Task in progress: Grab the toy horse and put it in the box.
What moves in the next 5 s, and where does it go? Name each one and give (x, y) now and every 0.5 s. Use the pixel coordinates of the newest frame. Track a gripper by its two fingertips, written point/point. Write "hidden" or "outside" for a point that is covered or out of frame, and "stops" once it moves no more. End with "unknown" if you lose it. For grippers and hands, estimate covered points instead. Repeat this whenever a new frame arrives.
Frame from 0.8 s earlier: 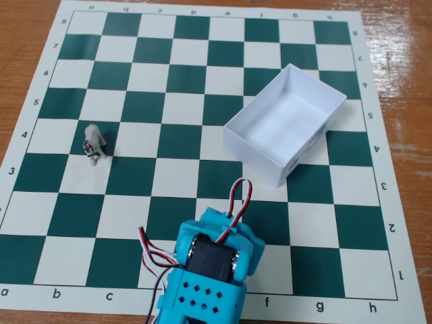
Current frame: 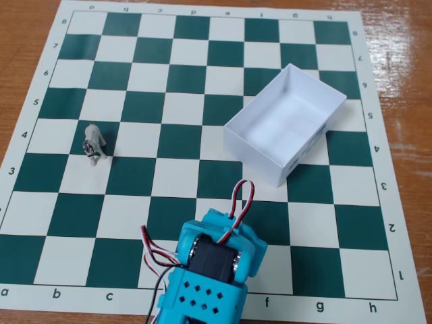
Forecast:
gripper: outside outside (201, 321)/(202, 319) (178, 222)/(177, 215) (123, 182)/(120, 173) (121, 206)/(108, 173) (125, 195)/(109, 153) (123, 190)/(109, 150) (114, 188)/(100, 153) (113, 187)/(111, 183) (147, 171)/(146, 166)

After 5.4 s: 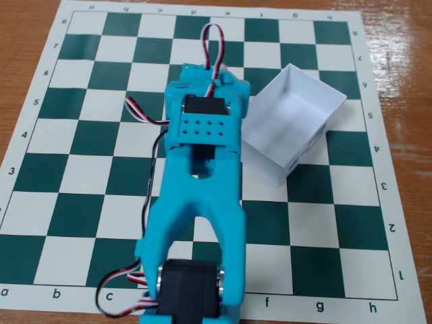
gray toy horse: (217, 84) hidden hidden hidden (257, 128) stops
gripper: (206, 161)/(206, 155) (257, 175)/(259, 170) (266, 160)/(274, 144) (229, 215)/(229, 215) (207, 267)/(207, 267) outside outside outside stops

